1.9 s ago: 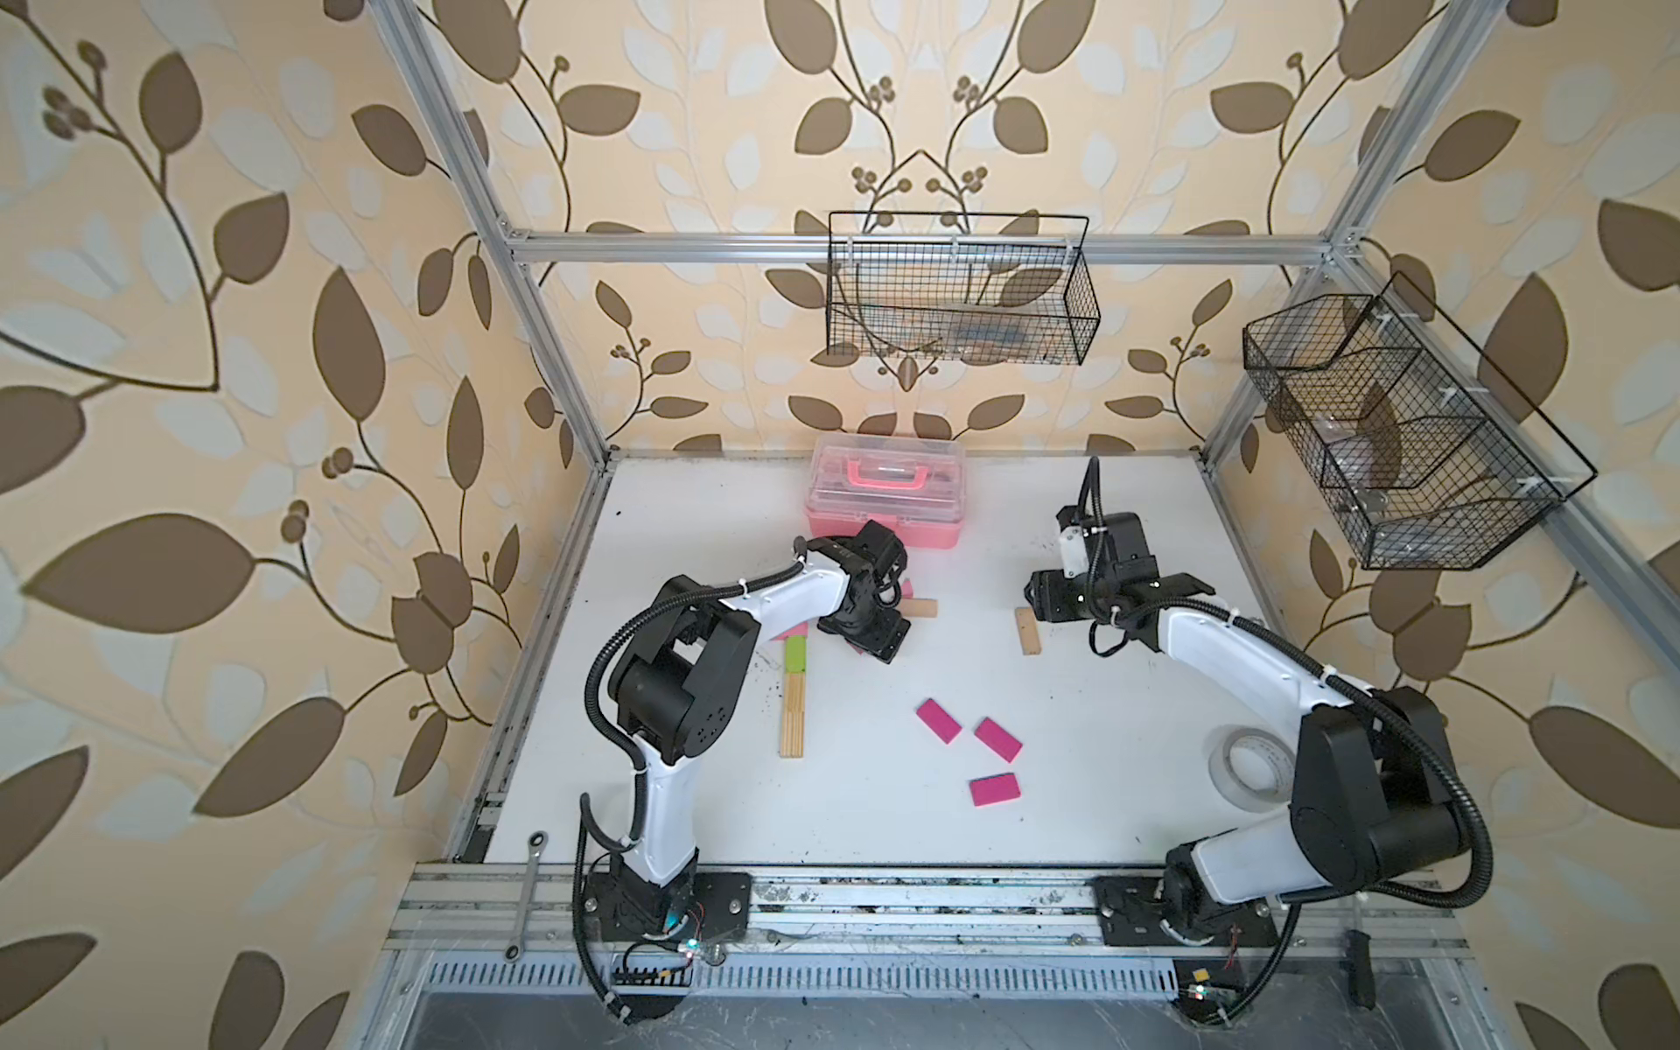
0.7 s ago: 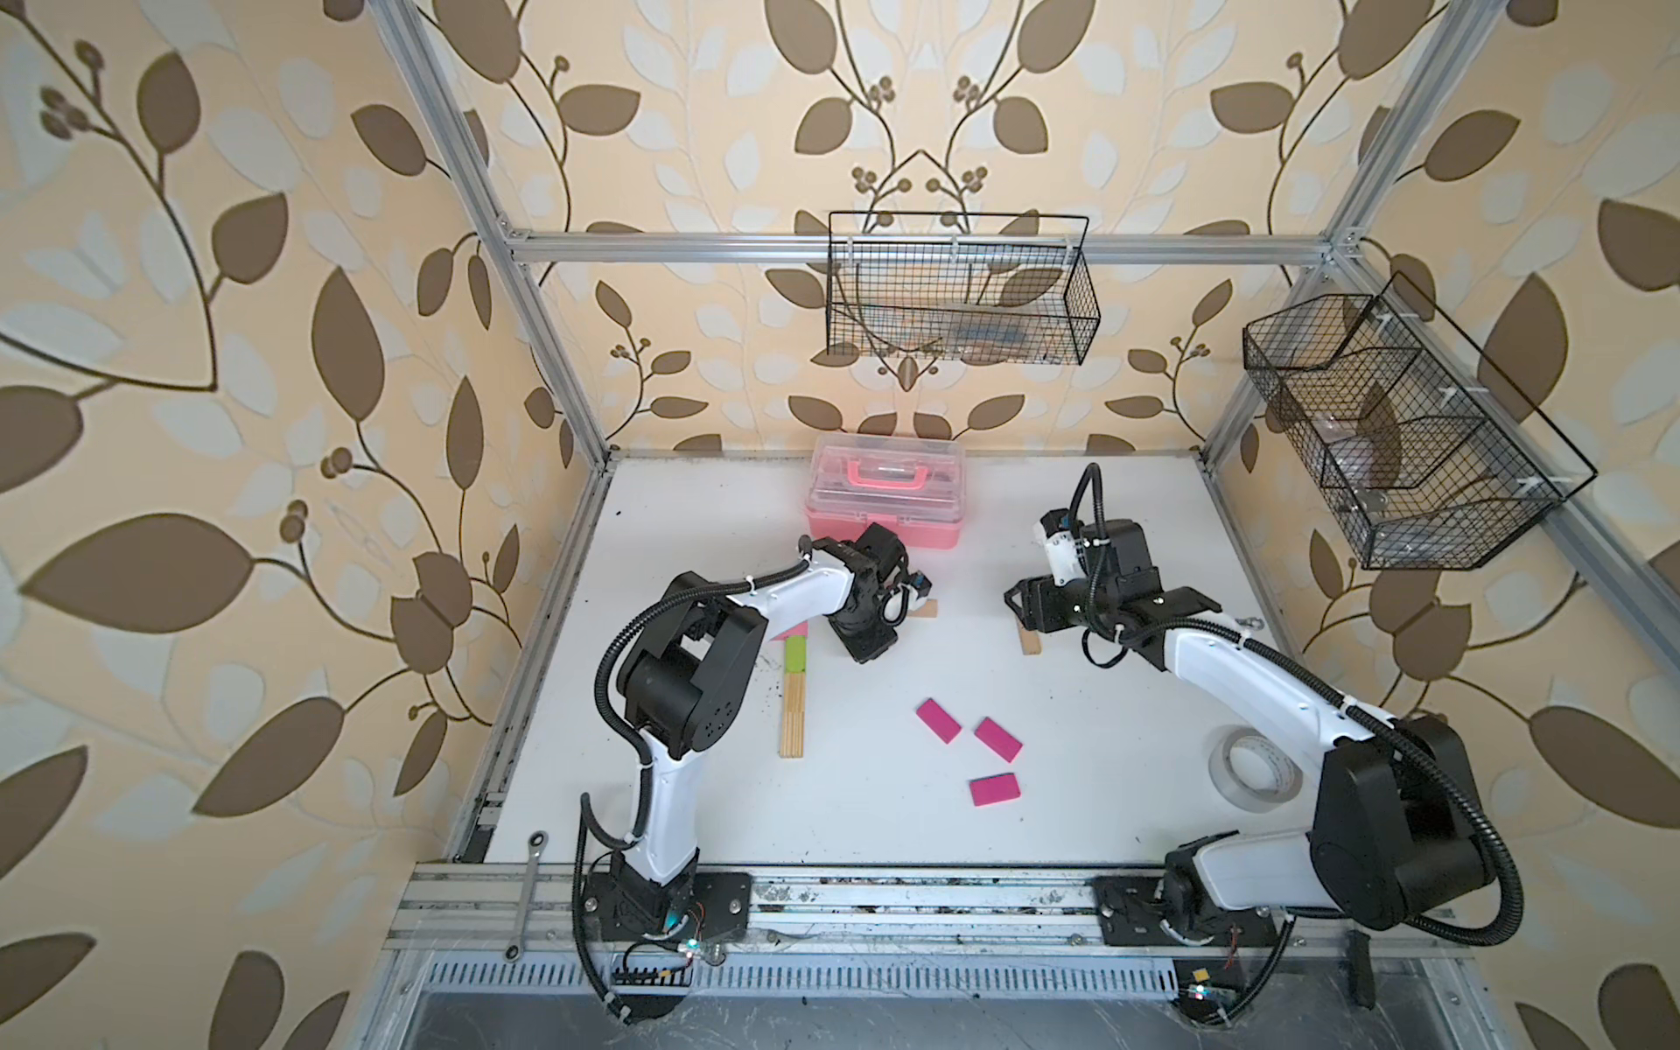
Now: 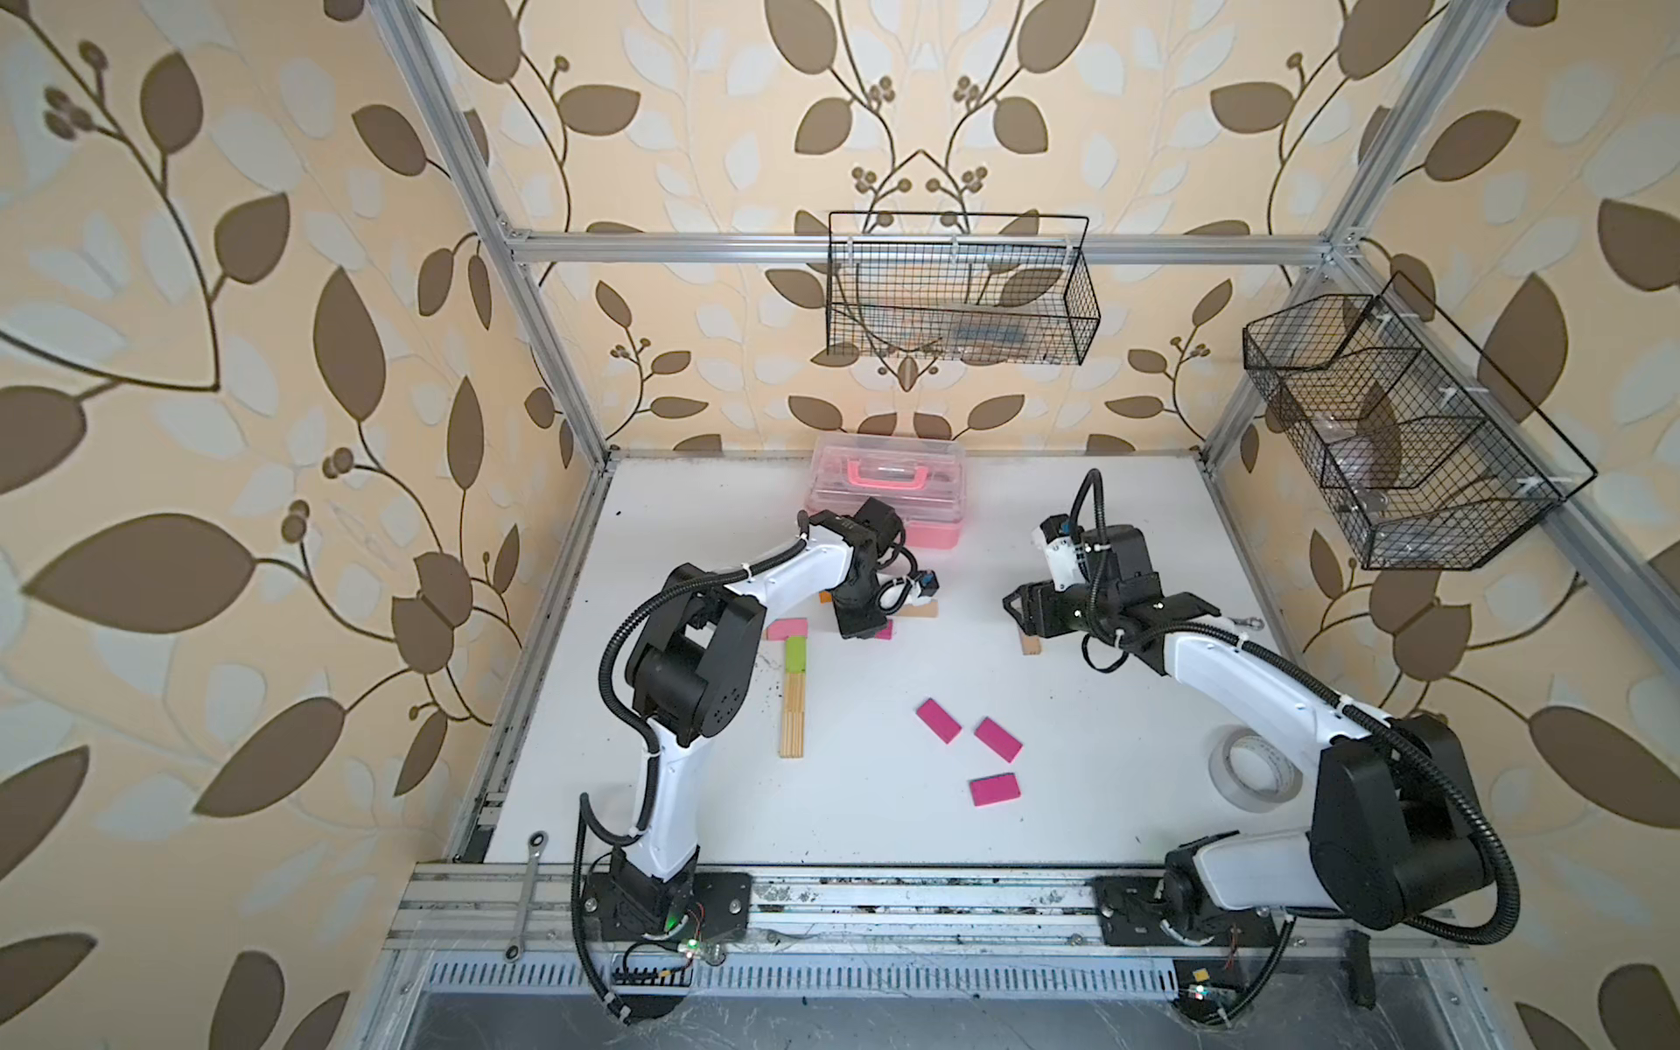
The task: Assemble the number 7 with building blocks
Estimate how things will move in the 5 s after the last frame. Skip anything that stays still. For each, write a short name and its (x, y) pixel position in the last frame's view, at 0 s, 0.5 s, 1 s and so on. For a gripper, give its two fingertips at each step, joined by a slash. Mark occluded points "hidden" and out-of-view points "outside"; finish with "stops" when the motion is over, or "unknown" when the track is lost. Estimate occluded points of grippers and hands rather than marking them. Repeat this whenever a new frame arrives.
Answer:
light pink block: (892, 588) (892, 588) (892, 588) (894, 590) (895, 591) hidden (995, 625) (995, 625) (995, 625) (1004, 625) (1042, 627)
blue striped block: hidden hidden (866, 609) (866, 609) (866, 609) (869, 615) (872, 619) (872, 619) hidden hidden (1000, 630)
plain wooden block: (1026, 630) (1026, 630) (1026, 630) (1026, 630) (1026, 630) (1026, 630) (1026, 630) (1026, 630) (1026, 630) (1036, 631) (1074, 635)
robot's left gripper: (865, 616)/(870, 637) (864, 617)/(873, 647) (798, 524)/(854, 565) (713, 569)/(791, 583) (701, 607)/(777, 621) (707, 609)/(783, 623) (720, 609)/(794, 623) stops
robot's right gripper: (1005, 603)/(1040, 595) (999, 609)/(1033, 600) (918, 617)/(950, 600) (833, 592)/(853, 577) (830, 588)/(848, 573) (865, 595)/(883, 576) (951, 602)/(969, 591) (892, 609)/(912, 591) (840, 612)/(858, 595) (888, 621)/(905, 607) (949, 624)/(970, 612)

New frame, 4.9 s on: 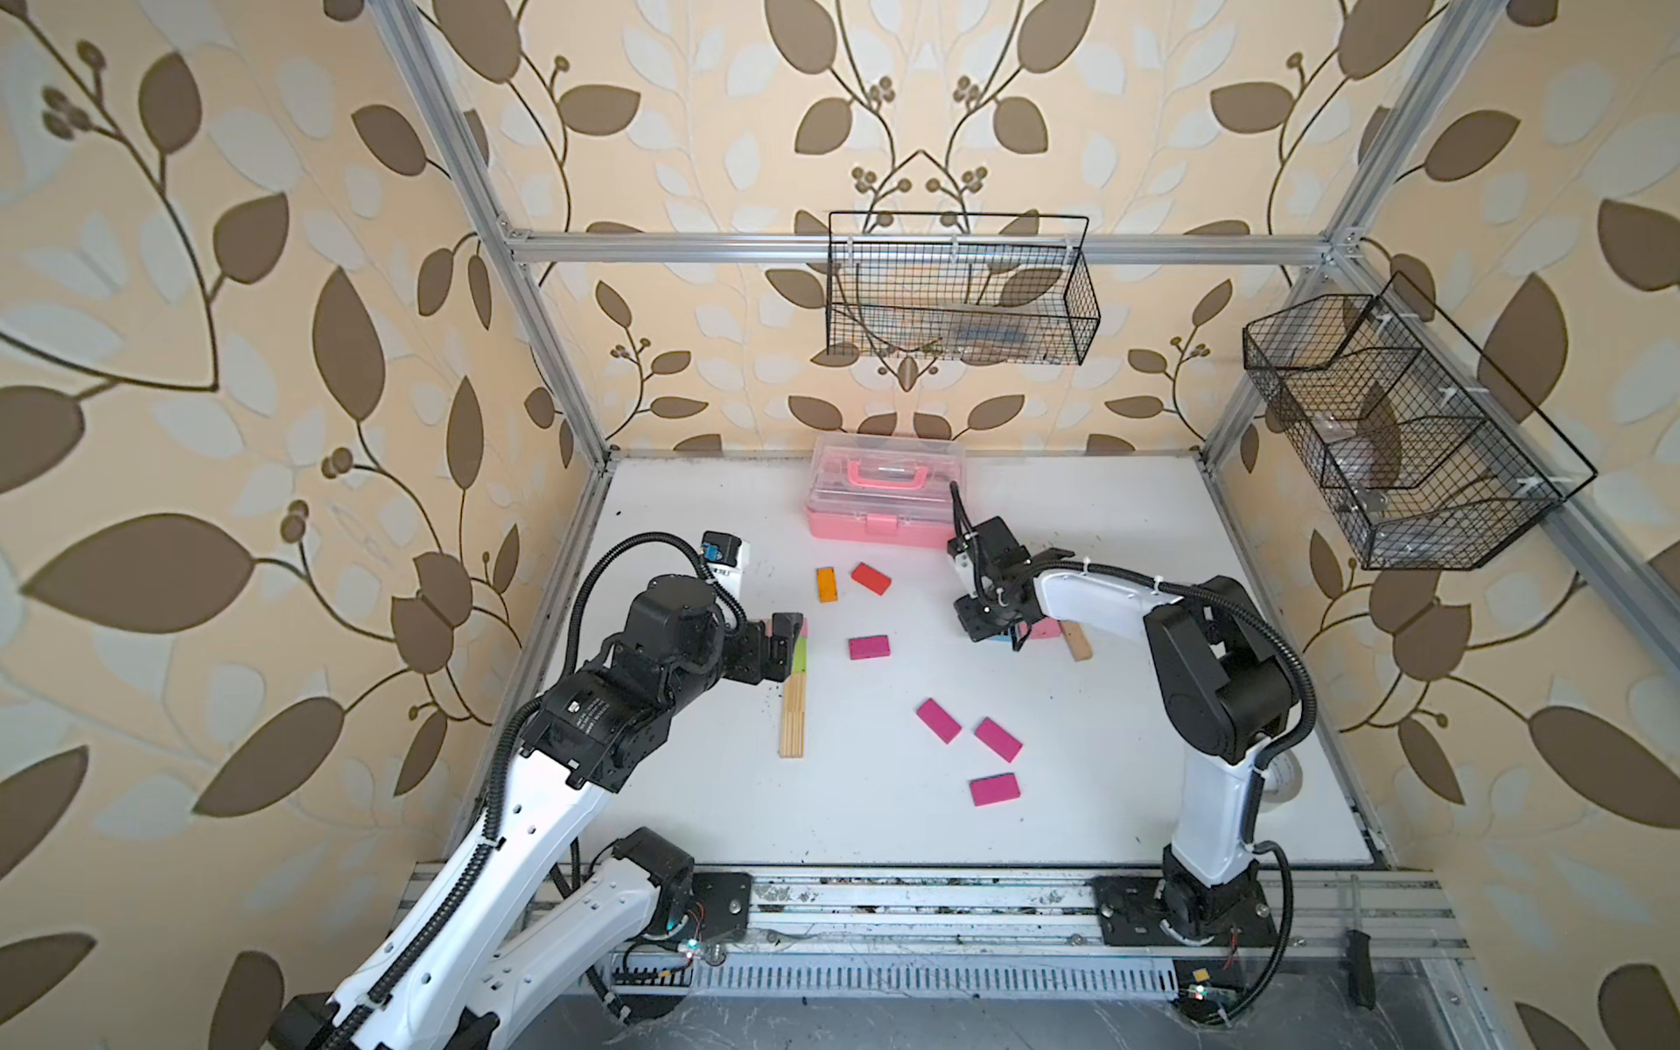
red block: (869, 577) (869, 577) (891, 589) (913, 600) (935, 612) (921, 626) (911, 640) hidden (911, 643) stops
robot's left gripper: (726, 606)/(799, 620) (723, 605)/(796, 618) (722, 604)/(795, 618) (722, 605)/(795, 618) (727, 605)/(800, 618) (750, 623)/(819, 631) (751, 624)/(819, 630) (729, 628)/(800, 633) (683, 644)/(760, 649) stops
robot's right gripper: (964, 624)/(984, 614) (877, 589)/(900, 570) (863, 585)/(880, 570) (897, 605)/(906, 595) (937, 619)/(943, 606) (917, 645)/(917, 629) (916, 647)/(914, 631) (902, 664)/(895, 634) (873, 655)/(865, 628) (864, 655)/(861, 642) (863, 636)/(861, 623)

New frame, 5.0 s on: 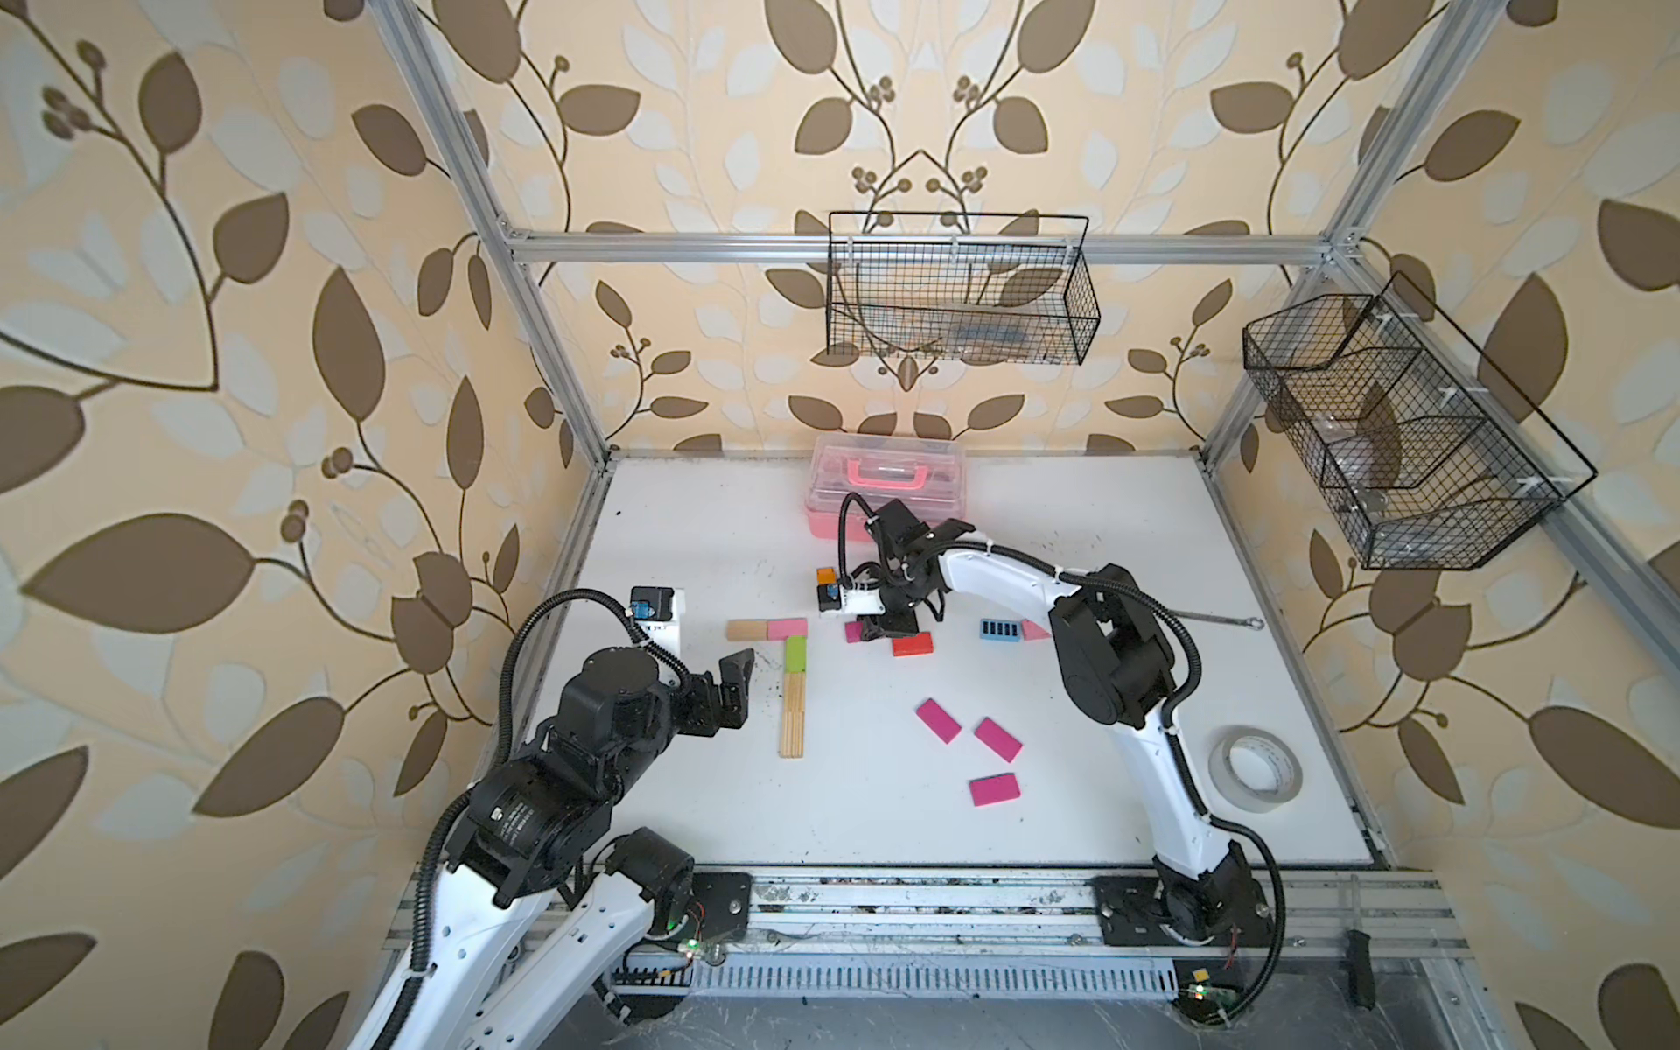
robot's left gripper: (673, 650)/(751, 655) (676, 649)/(753, 655) (676, 650)/(754, 656) (676, 649)/(754, 655) (697, 652)/(771, 664) (722, 653)/(792, 672) stops
robot's right gripper: (863, 636)/(861, 623) (860, 629)/(859, 616) (859, 631)/(858, 610) (905, 633)/(904, 608) (906, 642)/(904, 617) (912, 644)/(911, 630) (903, 631)/(901, 617) stops

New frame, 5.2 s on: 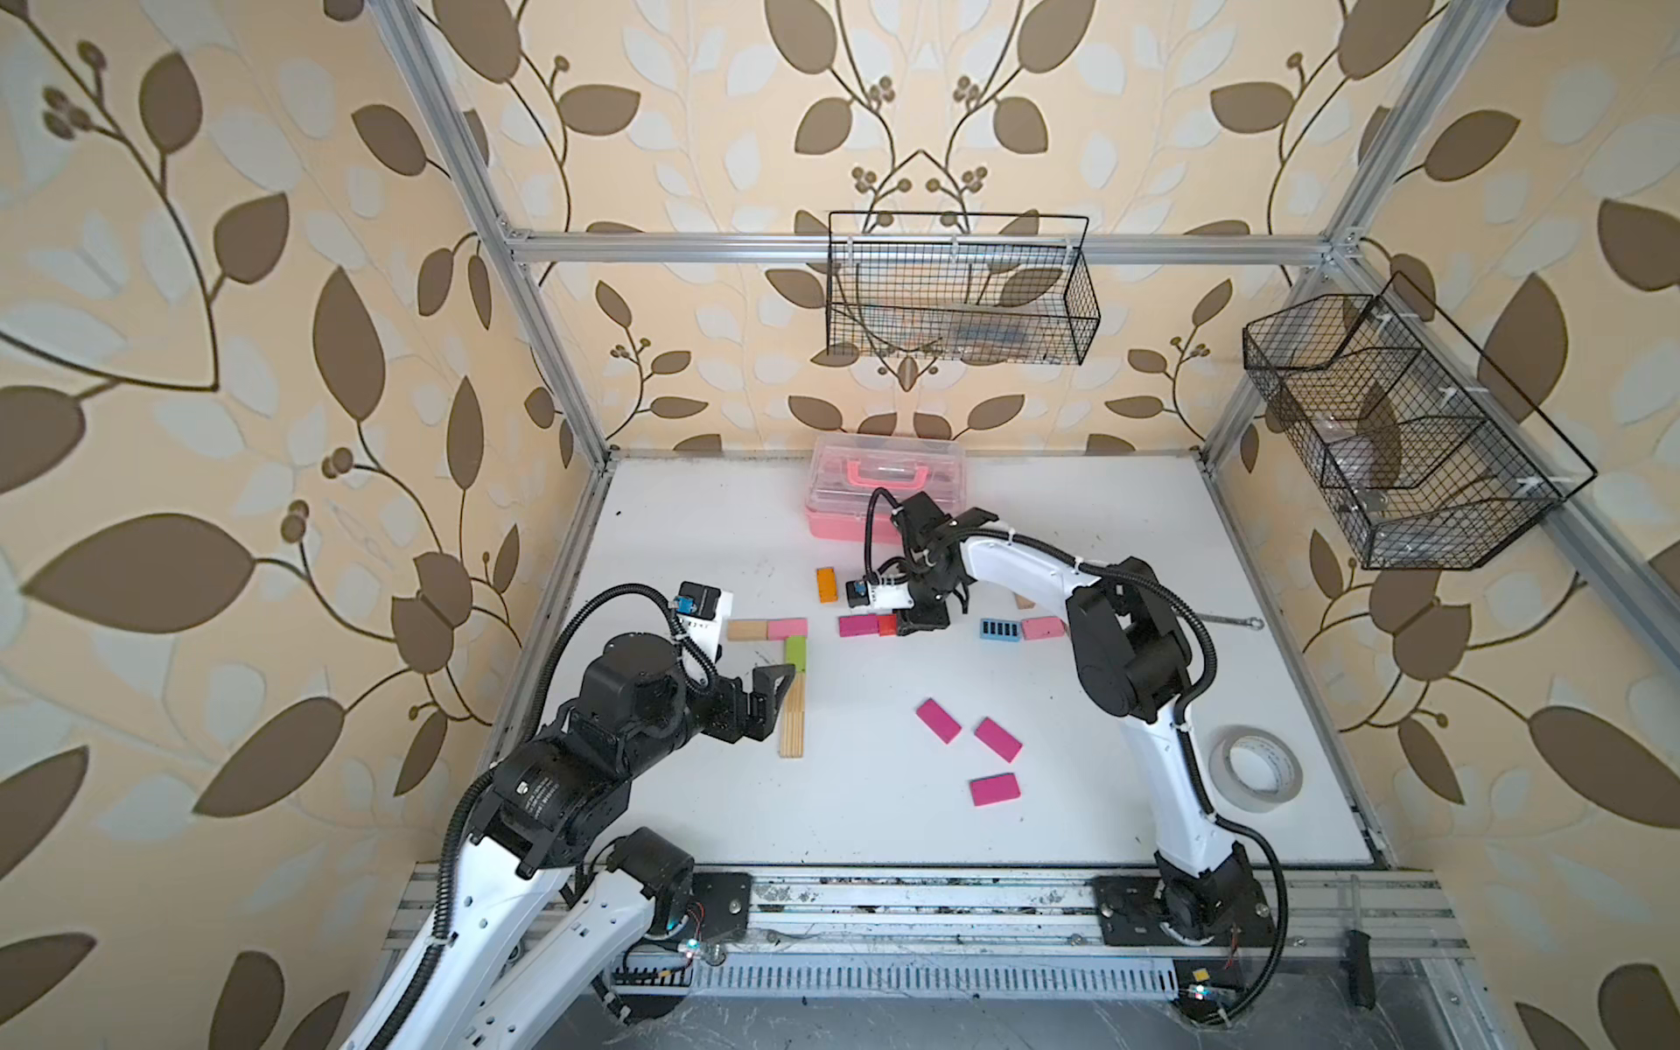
magenta block: (937, 719) (937, 719) (937, 719) (937, 719) (937, 719) (937, 719) hidden hidden (911, 661) stops
robot's left gripper: (723, 651)/(792, 670) (723, 651)/(793, 670) (732, 652)/(800, 672) (798, 673)/(857, 692) (803, 670)/(864, 687) (800, 671)/(862, 688) (785, 669)/(848, 685) (734, 674)/(801, 691) stops
robot's right gripper: (899, 633)/(896, 614) (898, 631)/(895, 611) (900, 634)/(897, 608) (940, 596)/(956, 566) (958, 723)/(985, 701) (924, 731)/(948, 715) (919, 727)/(934, 717) (905, 691)/(920, 687) (903, 661)/(918, 660) stops

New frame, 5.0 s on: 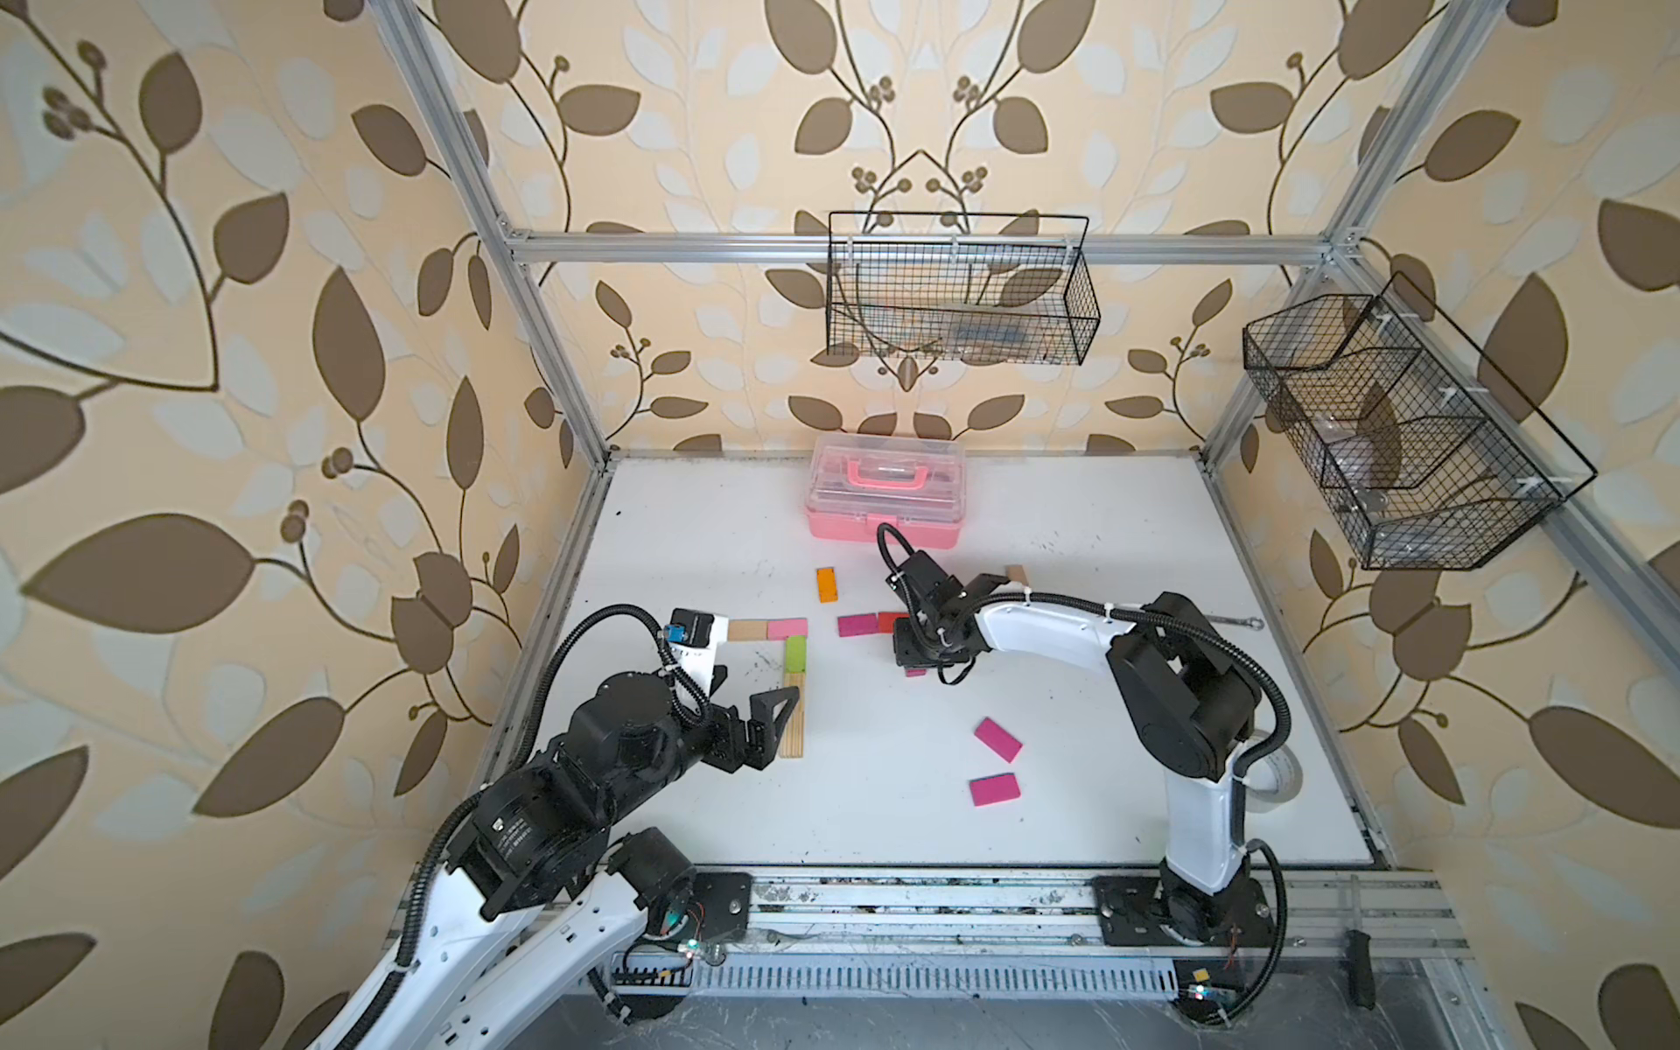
robot's right gripper: (905, 654)/(919, 654) (901, 652)/(924, 651) (933, 678)/(968, 675) (974, 736)/(1010, 729) (977, 746)/(1007, 738) (975, 742)/(990, 737) (919, 728)/(934, 725) (915, 709)/(930, 707) (915, 703)/(929, 701) (911, 692)/(925, 691) (906, 689)/(926, 686)

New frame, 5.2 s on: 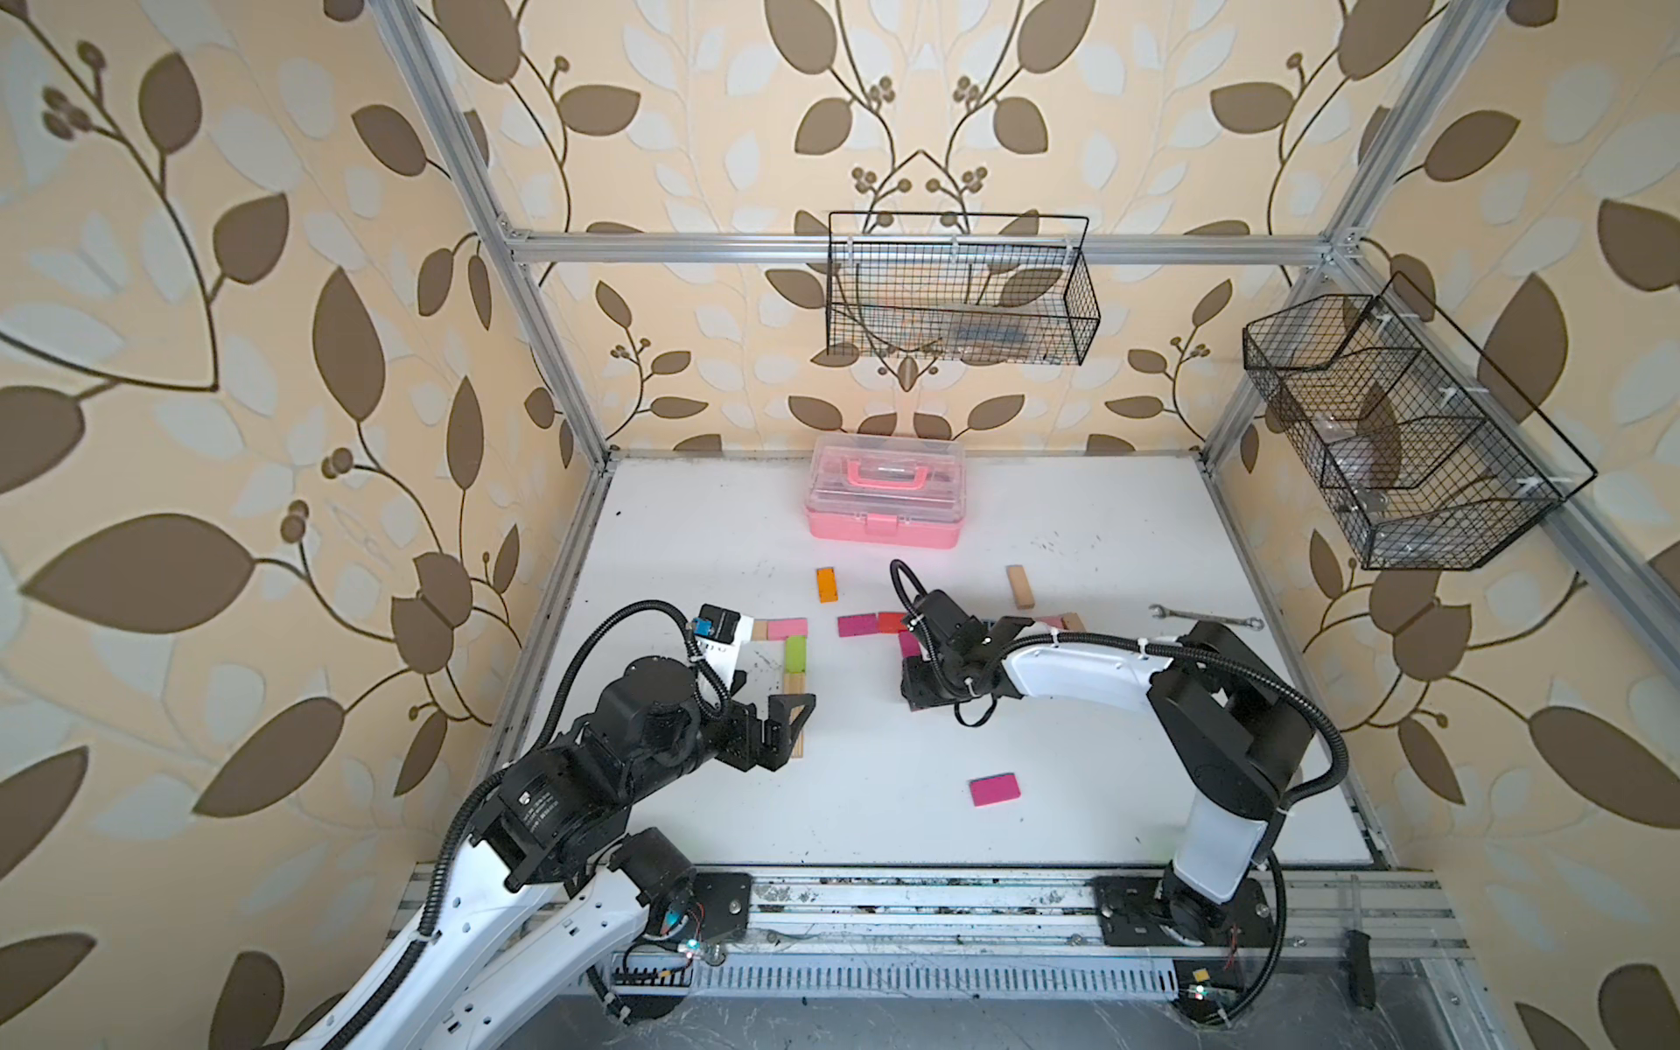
magenta block: (995, 787) hidden hidden hidden hidden hidden hidden hidden (924, 735) stops
robot's left gripper: (747, 678)/(813, 700) (748, 678)/(814, 700) (752, 677)/(816, 701) (751, 677)/(816, 701) (752, 678)/(817, 702) (753, 680)/(816, 705) (752, 680)/(815, 706) (752, 680)/(815, 706) (770, 679)/(835, 699) (831, 689)/(872, 695) (850, 700)/(886, 703)
robot's right gripper: (904, 691)/(928, 688) (967, 749)/(1004, 745) (982, 770)/(1023, 768) (963, 787)/(1000, 780) (988, 828)/(1015, 817) (957, 799)/(975, 794) (929, 764)/(945, 760) (919, 747)/(937, 744) (927, 726)/(961, 725) (968, 666)/(991, 667) (947, 692)/(955, 691)

